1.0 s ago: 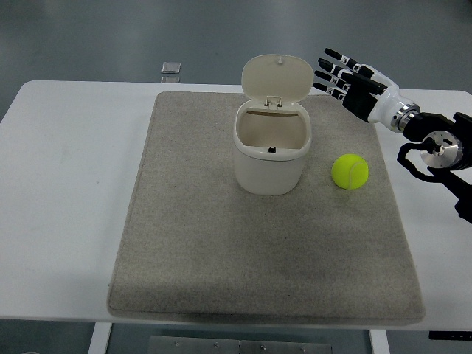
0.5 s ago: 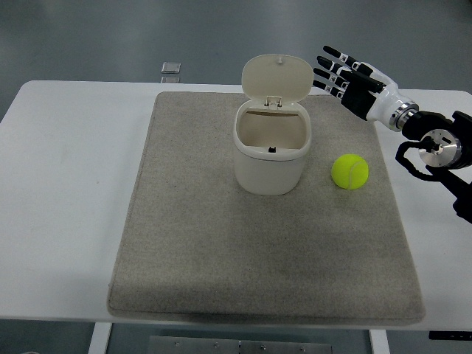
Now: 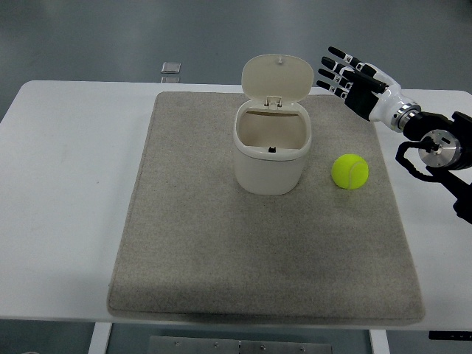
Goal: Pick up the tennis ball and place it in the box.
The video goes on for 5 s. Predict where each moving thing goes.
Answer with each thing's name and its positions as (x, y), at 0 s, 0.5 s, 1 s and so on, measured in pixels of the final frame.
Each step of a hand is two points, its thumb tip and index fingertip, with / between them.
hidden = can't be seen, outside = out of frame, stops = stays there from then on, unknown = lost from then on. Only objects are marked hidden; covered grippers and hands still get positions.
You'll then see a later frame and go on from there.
yellow tennis ball: (350, 172) (350, 172) (350, 172) (350, 172) (350, 172) (350, 172) (350, 172) (349, 170) (349, 167) (361, 154) (355, 137)
black and white robot hand: (343, 73)/(329, 49) (327, 78)/(312, 52) (342, 88)/(332, 57) (347, 106)/(348, 70) (355, 154)/(339, 111) (356, 183)/(333, 138) (351, 190)/(328, 149) (349, 190)/(328, 160) (349, 187)/(328, 158) (360, 175)/(338, 145) (355, 161)/(328, 129)

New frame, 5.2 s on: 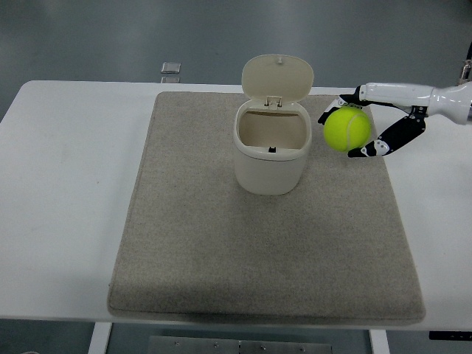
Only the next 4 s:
yellow tennis ball: (347, 129) (297, 122) (284, 117) (286, 119) (278, 141) (273, 148) stops
black and white robot hand: (348, 154)/(319, 122) (299, 148)/(267, 114) (285, 141)/(258, 109) (286, 143)/(259, 111) (289, 146)/(256, 101) (318, 151)/(280, 102) (352, 131)/(325, 81) (362, 107)/(353, 68) (368, 92)/(359, 63)

